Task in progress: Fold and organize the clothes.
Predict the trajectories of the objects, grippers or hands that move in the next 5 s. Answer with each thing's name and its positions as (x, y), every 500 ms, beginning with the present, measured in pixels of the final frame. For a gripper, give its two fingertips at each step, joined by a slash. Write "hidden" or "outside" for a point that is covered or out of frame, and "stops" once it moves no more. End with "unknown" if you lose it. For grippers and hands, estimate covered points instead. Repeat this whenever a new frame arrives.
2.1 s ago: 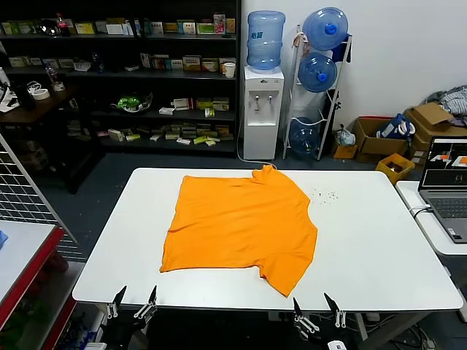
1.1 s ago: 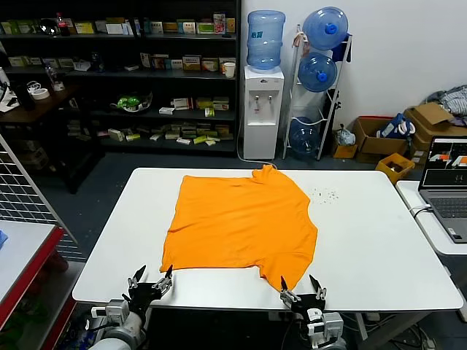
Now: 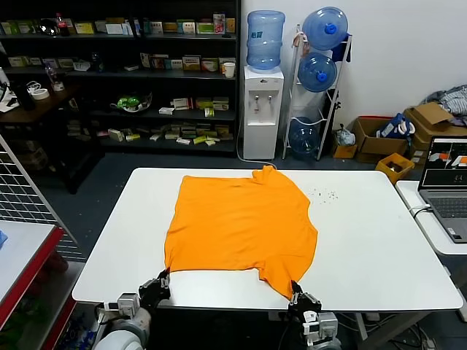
orange T-shirt: (242, 228) (245, 244) (248, 244) (248, 228) (248, 228) (248, 227) (248, 227) (247, 230) (247, 232) (247, 244) (247, 254)
left gripper: (167, 269)/(169, 269) (166, 281)/(168, 281) (166, 268)/(169, 268) (171, 241)/(174, 241) (165, 245)/(175, 245) (159, 249)/(177, 248) (155, 252)/(177, 252) (160, 252)/(172, 252) (164, 252)/(166, 253) (158, 252)/(166, 252) (153, 244)/(170, 242)
right gripper: (291, 281)/(293, 281) (306, 297)/(308, 297) (312, 282)/(314, 283) (305, 237)/(307, 238) (304, 243)/(314, 243) (302, 248)/(321, 249) (303, 254)/(327, 254) (313, 259)/(326, 259) (323, 264)/(325, 265) (321, 261)/(331, 262) (315, 246)/(335, 246)

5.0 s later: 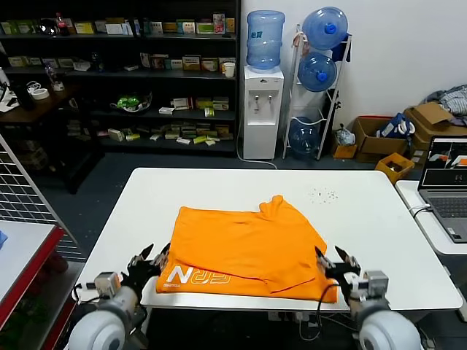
orange T-shirt: (247, 254) (247, 254) (247, 254) (247, 254) (247, 254) (247, 253) (247, 256) (247, 260) (248, 264) (248, 268) (248, 268)
left gripper: (153, 244)/(170, 242) (171, 211)/(193, 210) (171, 206)/(191, 206) (175, 207)/(191, 209) (182, 209)/(185, 209) (181, 207)/(183, 208) (180, 211)/(183, 212) (175, 225)/(185, 226) (171, 239)/(188, 240) (166, 252)/(190, 254) (169, 252)/(185, 253)
right gripper: (315, 246)/(335, 246) (287, 195)/(310, 195) (274, 201)/(290, 197) (275, 203)/(284, 197) (279, 202)/(281, 200) (285, 201)/(287, 200) (298, 213)/(301, 213) (300, 228)/(311, 228) (302, 243)/(321, 243) (304, 258)/(331, 258) (304, 263)/(333, 263)

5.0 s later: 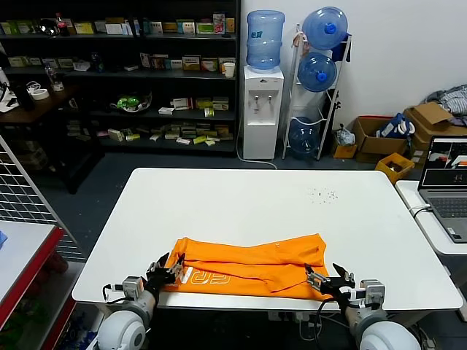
orange T-shirt: (248, 268) (250, 268) (218, 265) (164, 259) (158, 257) (174, 257) stops
left gripper: (169, 252)/(185, 253) (177, 256)/(180, 256) (146, 244)/(148, 244) (94, 233)/(97, 233) (118, 234)/(121, 235) (173, 237)/(176, 237) (187, 235)/(198, 234) (161, 241)/(180, 239) (129, 251)/(153, 248) (136, 251)/(150, 250) (142, 247)/(146, 246)
right gripper: (304, 263)/(333, 263) (304, 265)/(331, 265) (300, 261)/(328, 261) (295, 257)/(322, 257) (293, 258)/(320, 259) (292, 259)/(319, 261) stops

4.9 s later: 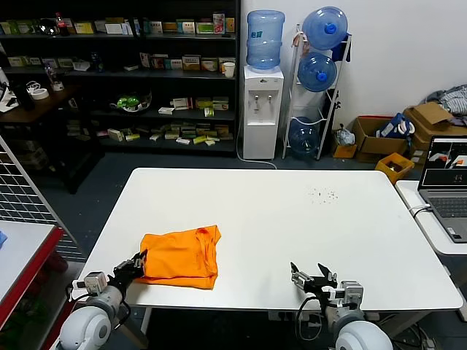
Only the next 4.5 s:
orange T-shirt: (178, 258) (167, 251) (138, 243) (115, 238) (168, 240) (231, 250) (251, 251) (255, 252) stops
left gripper: (144, 251)/(147, 250) (138, 231)/(141, 230) (113, 217)/(116, 216) (100, 214)/(103, 213) (191, 229)/(195, 228) (266, 231)/(270, 231) (265, 236)/(276, 237) (222, 249)/(244, 250) (185, 258)/(210, 259) (148, 267)/(176, 269)
right gripper: (290, 262)/(318, 263) (291, 260)/(318, 262) (292, 258)/(319, 259) (294, 256)/(321, 258) (302, 258)/(331, 262) (312, 258)/(342, 262) (320, 252)/(351, 252) (323, 249)/(354, 245) (323, 256)/(355, 252) (324, 263)/(356, 259)

